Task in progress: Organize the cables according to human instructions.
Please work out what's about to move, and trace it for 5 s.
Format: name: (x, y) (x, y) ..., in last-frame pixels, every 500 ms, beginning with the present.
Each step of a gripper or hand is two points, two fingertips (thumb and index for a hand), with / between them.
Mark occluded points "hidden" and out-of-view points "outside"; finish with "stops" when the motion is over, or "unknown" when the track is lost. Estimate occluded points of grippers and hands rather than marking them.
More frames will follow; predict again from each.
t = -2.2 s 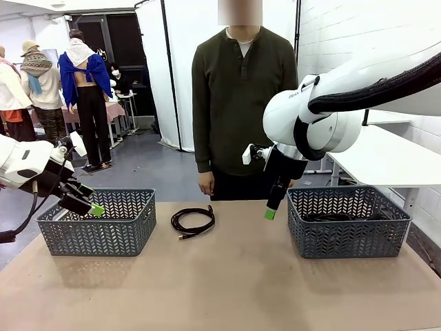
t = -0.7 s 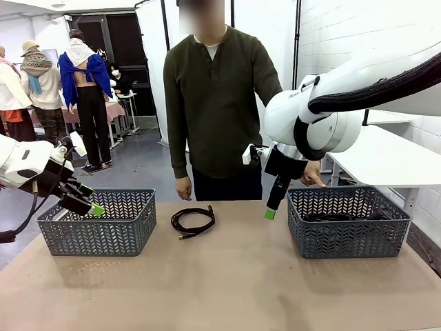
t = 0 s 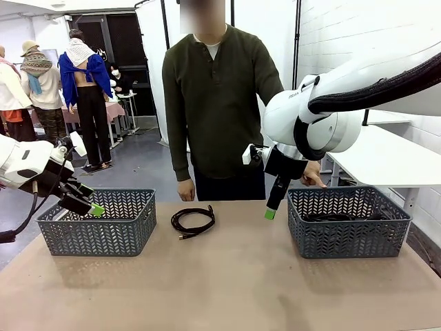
hand on the left: (194, 199)/(191, 201) (205, 194)/(203, 198) (214, 194)/(212, 197) (214, 193)/(212, 197) (211, 193)/(209, 196) stops
robot's right gripper: (275, 203)/(268, 218) (273, 202)/(262, 216) (254, 198)/(233, 206) (241, 196)/(216, 198) (235, 196)/(210, 197) (235, 195)/(209, 196) (236, 196)/(210, 197) (232, 200)/(206, 200) (230, 206)/(205, 206) (232, 212)/(207, 211) (231, 214)/(207, 213)

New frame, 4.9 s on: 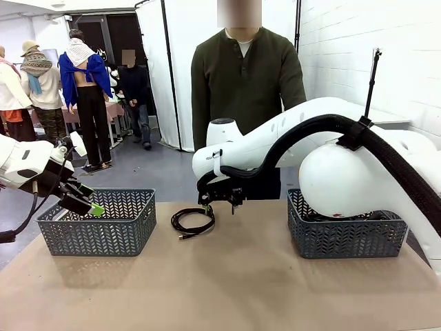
coiled black cable: (193, 221) (193, 221) (193, 221) (193, 221) (193, 221) (196, 221) (200, 221) (202, 219) (205, 201) (220, 196) (236, 194)
hand on the right: outside outside outside outside outside outside outside outside (303, 181)/(316, 185) (296, 183)/(306, 186) (288, 185)/(293, 188)
robot's right gripper: (232, 213)/(207, 212) (232, 216)/(208, 215) (234, 218)/(210, 217) (235, 220)/(211, 220) (234, 221)/(210, 221) (233, 221)/(212, 221) (226, 222)/(217, 222) (222, 222)/(220, 222) (227, 205)/(224, 205) (238, 192)/(235, 193) (259, 187)/(256, 188)

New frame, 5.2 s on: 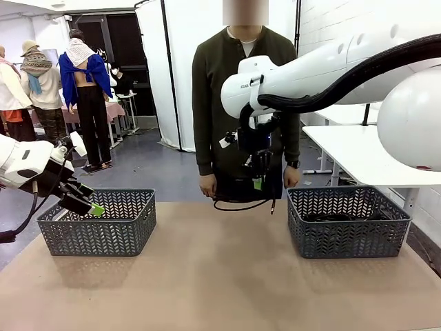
coiled black cable: (243, 194) (245, 193) (252, 188) (300, 175) (320, 174) (332, 176) (341, 178) (341, 183) (341, 189) (341, 194) (338, 208)
robot's right gripper: (260, 188)/(258, 189) (260, 188)/(258, 189) (267, 181)/(266, 182) (302, 166)/(302, 168) (326, 165)/(326, 166) (334, 169)/(335, 171) (333, 170)/(334, 171) (332, 175)/(333, 176) (331, 182)/(332, 183) (330, 186)/(331, 187) (328, 186)/(331, 190)

